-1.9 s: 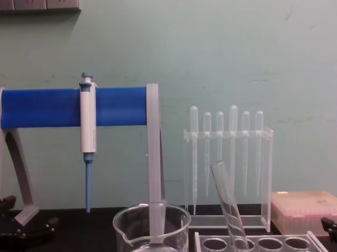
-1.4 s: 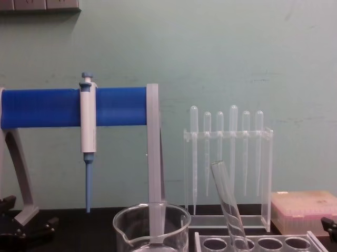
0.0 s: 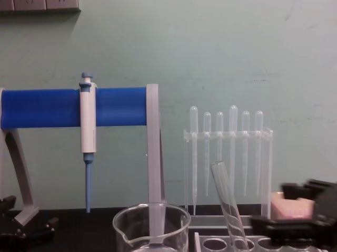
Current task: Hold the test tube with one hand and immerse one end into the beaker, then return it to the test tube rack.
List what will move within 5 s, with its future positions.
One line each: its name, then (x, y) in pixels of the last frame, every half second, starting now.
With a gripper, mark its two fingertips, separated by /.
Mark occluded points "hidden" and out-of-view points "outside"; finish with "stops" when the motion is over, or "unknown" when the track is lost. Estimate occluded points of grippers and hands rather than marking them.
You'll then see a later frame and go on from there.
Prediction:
glass test tube: (237, 230) (237, 230) (237, 230) (238, 218) (242, 177) (244, 157) stops
robot's right gripper: (260, 227)/(288, 192) (219, 223)/(245, 193) (213, 215)/(230, 197) (219, 205)/(226, 199) (231, 143)/(239, 139) (231, 131)/(239, 127) stops

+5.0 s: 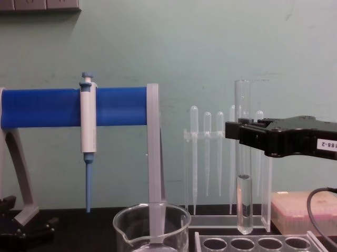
glass test tube: (244, 157) (244, 157) (244, 157) (244, 157) (244, 157) (243, 157) (207, 126) (164, 135) (149, 177) (152, 203) (156, 214)
robot's right gripper: (231, 131)/(239, 128) (231, 131)/(239, 128) (231, 131)/(239, 128) (231, 131)/(239, 128) (231, 131)/(239, 128) (231, 131)/(239, 128) (202, 95)/(210, 93) (142, 100)/(151, 98) (135, 150)/(144, 145) (137, 180)/(146, 175) (143, 192)/(152, 187)

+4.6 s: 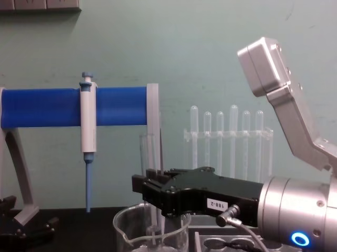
glass test tube: (153, 207) (156, 215) stops
robot's right gripper: (138, 183)/(148, 178) (143, 193)/(153, 188) stops

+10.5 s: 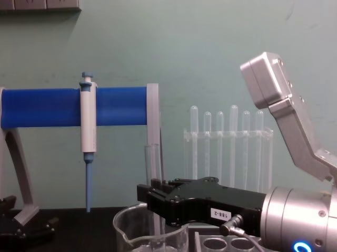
glass test tube: (156, 215) (156, 215) (156, 215) (156, 206) (155, 195) (163, 136) (211, 118) (241, 156) (238, 181) (236, 200) (238, 223)
robot's right gripper: (143, 192)/(152, 187) (143, 192)/(152, 187) (143, 192)/(152, 187) (143, 192)/(152, 187) (142, 187)/(152, 182) (142, 104)/(152, 101) (209, 77)/(218, 74) (228, 137)/(237, 132) (224, 159)/(233, 154) (220, 178)/(228, 172) (223, 203)/(231, 197)

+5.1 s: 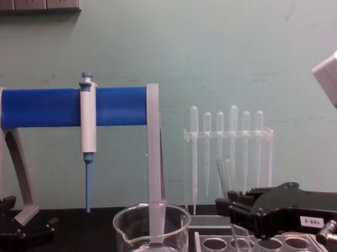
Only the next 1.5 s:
robot's right gripper: (222, 207)/(230, 201) (239, 225)/(260, 206) (334, 215)/outside outside

